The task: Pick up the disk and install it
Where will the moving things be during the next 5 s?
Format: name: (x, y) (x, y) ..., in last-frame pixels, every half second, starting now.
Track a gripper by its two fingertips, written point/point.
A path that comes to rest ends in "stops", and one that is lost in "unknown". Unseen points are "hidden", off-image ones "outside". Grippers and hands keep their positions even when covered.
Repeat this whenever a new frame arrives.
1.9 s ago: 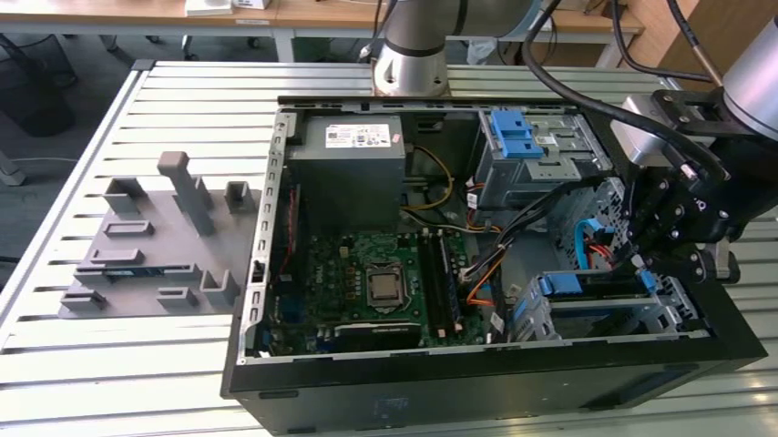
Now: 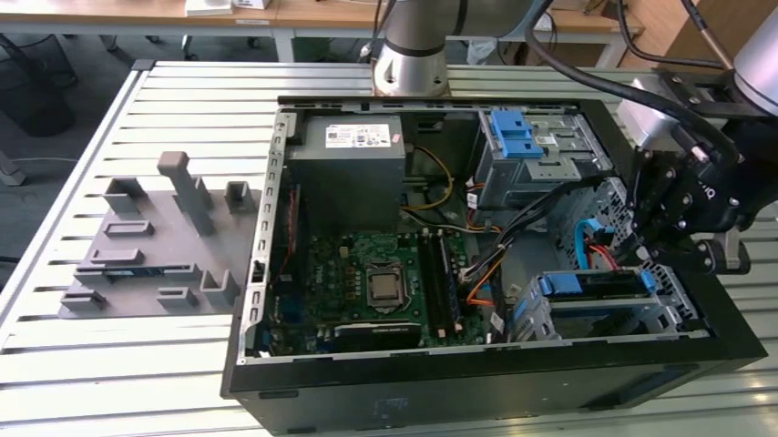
black robot gripper: (614, 252)/(617, 259) (609, 255)/(612, 261) (603, 257)/(607, 263) (598, 259)/(601, 265) (597, 258)/(600, 264) (598, 254)/(602, 260) (600, 250)/(604, 257) (602, 247)/(605, 253) (602, 244)/(605, 250) (602, 237)/(605, 243) (599, 234)/(602, 240)

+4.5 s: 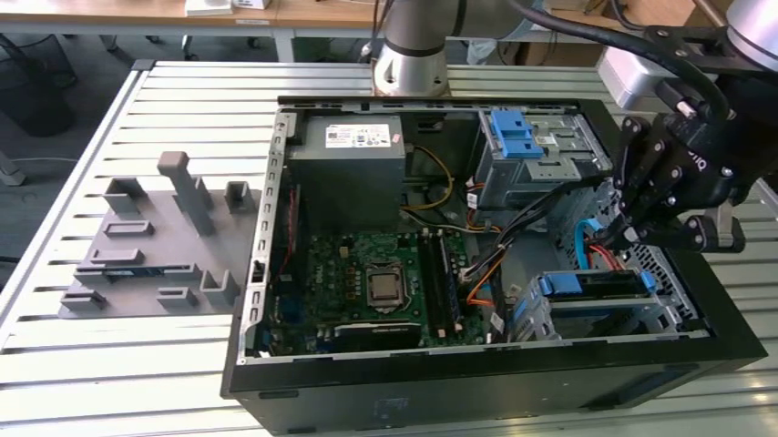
black robot gripper: (602, 237)/(605, 243) (599, 234)/(602, 240) (596, 231)/(600, 237) (594, 229)/(598, 235) (592, 231)/(596, 237) (590, 233)/(594, 239) (588, 236)/(592, 242) (586, 239)/(590, 245) stops

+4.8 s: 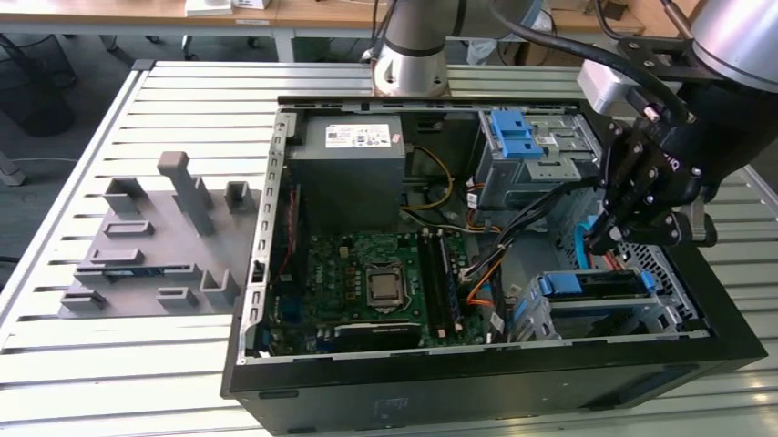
black robot gripper: (586, 244)/(590, 250) (589, 245)/(592, 251) (591, 246)/(594, 252) (590, 249)/(593, 255) (587, 248)/(591, 254) (585, 245)/(588, 251) (584, 250)/(587, 256) (586, 258)/(589, 264) (587, 263)/(591, 269) stops

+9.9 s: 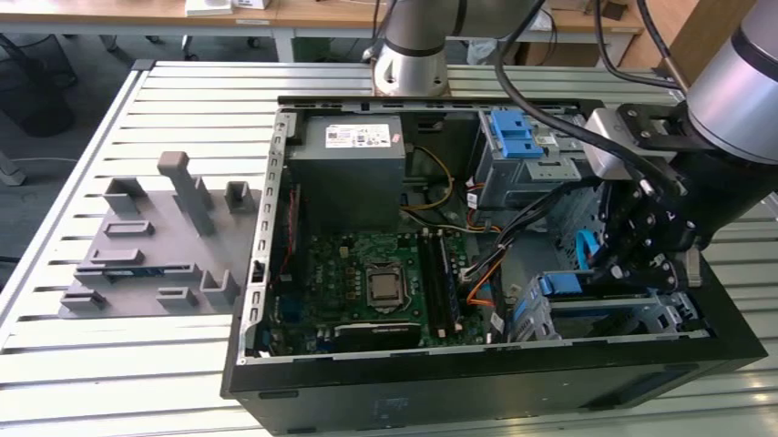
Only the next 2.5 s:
black robot gripper: (587, 274)/(591, 280) (590, 273)/(594, 279) (594, 269)/(598, 276) (596, 267)/(600, 273) stops

